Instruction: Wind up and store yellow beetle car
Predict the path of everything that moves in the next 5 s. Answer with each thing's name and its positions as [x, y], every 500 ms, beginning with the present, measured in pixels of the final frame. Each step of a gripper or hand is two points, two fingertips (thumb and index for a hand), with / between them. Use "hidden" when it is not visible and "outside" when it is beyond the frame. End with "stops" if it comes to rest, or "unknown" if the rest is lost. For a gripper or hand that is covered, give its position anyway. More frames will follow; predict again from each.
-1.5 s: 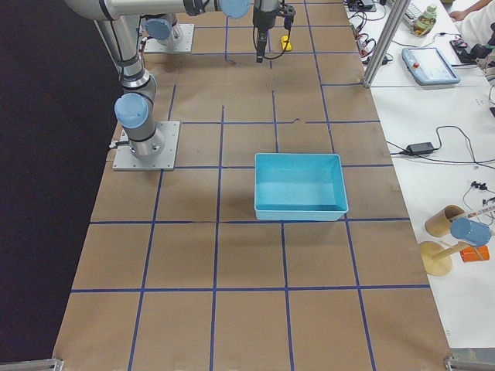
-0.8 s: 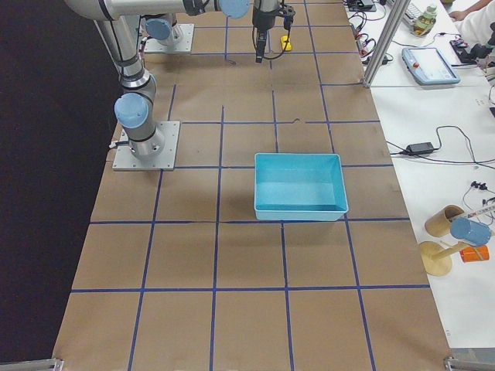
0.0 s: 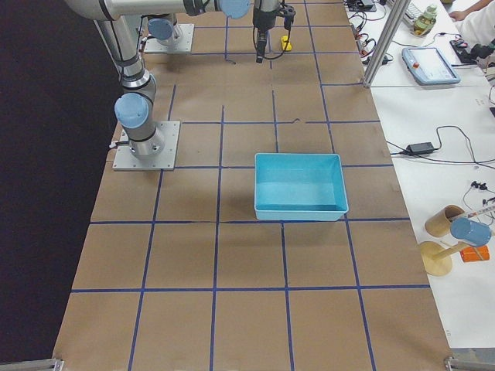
robot's left gripper: outside [289, 10]/[272, 11] [297, 29]/[282, 30] [296, 35]/[282, 36] [292, 39]/[280, 39] stops

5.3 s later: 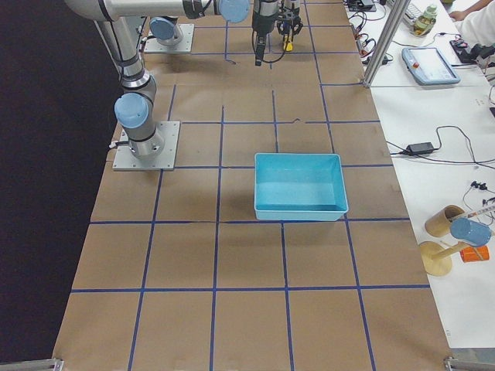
yellow beetle toy car: [288, 44] [288, 43] [288, 41] [287, 39] [286, 37] [287, 41] [287, 44] [288, 58] [290, 80] [292, 100] [292, 100]
robot's left gripper: [291, 41]/[283, 41] [291, 40]/[284, 40] [290, 39]/[283, 39] [291, 37]/[284, 37] [289, 35]/[282, 35] [289, 34]/[282, 33] [293, 27]/[280, 28] [284, 3]/[270, 6] outside outside outside

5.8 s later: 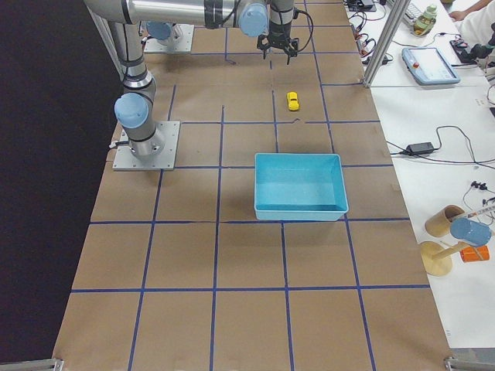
yellow beetle toy car: [292, 101] [292, 101] [292, 101] [292, 101] [292, 101] [292, 101] [294, 100] [302, 92] [315, 112] [317, 134] [314, 157]
robot's right gripper: [266, 59]/[288, 64] [280, 73]/[300, 75] [286, 87]/[305, 87] [285, 90]/[303, 91] [284, 92]/[302, 92] [283, 95]/[301, 95] [286, 98]/[296, 99] [297, 88]/[307, 88] [311, 102]/[322, 104] [319, 133]/[329, 138] [324, 154]/[332, 162]

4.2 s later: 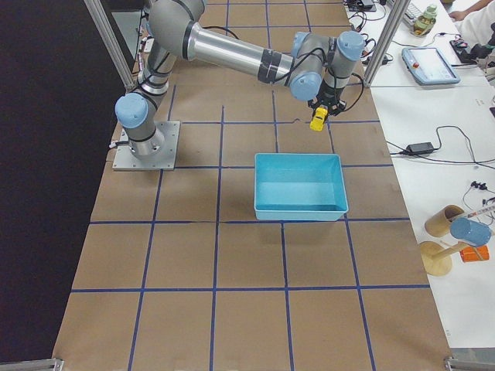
yellow beetle toy car: [319, 119] [316, 142] [314, 165] [307, 178] [299, 184] [295, 191] stops
green drink bottle: [425, 21] [425, 21] [425, 21] [425, 21] [425, 21] [425, 21] [426, 21] [428, 21] [431, 21] [435, 20] [439, 20]
human hand: [452, 18]/[449, 15] [452, 18]/[449, 15] [452, 18]/[449, 15] [452, 18]/[449, 15] [452, 18]/[448, 14] [453, 19]/[448, 12] [448, 15]/[439, 11] [443, 11]/[431, 10] [442, 10]/[429, 9] [446, 12]/[434, 9] [450, 13]/[438, 9]
robot's right gripper: [314, 113]/[324, 117] [322, 140]/[332, 146] [321, 162]/[327, 172] [310, 171]/[310, 182] [302, 181]/[302, 191] [298, 183]/[299, 195] [300, 167]/[301, 188] [299, 114]/[305, 134] [285, 56]/[298, 71] [286, 49]/[289, 64] [280, 49]/[277, 63]

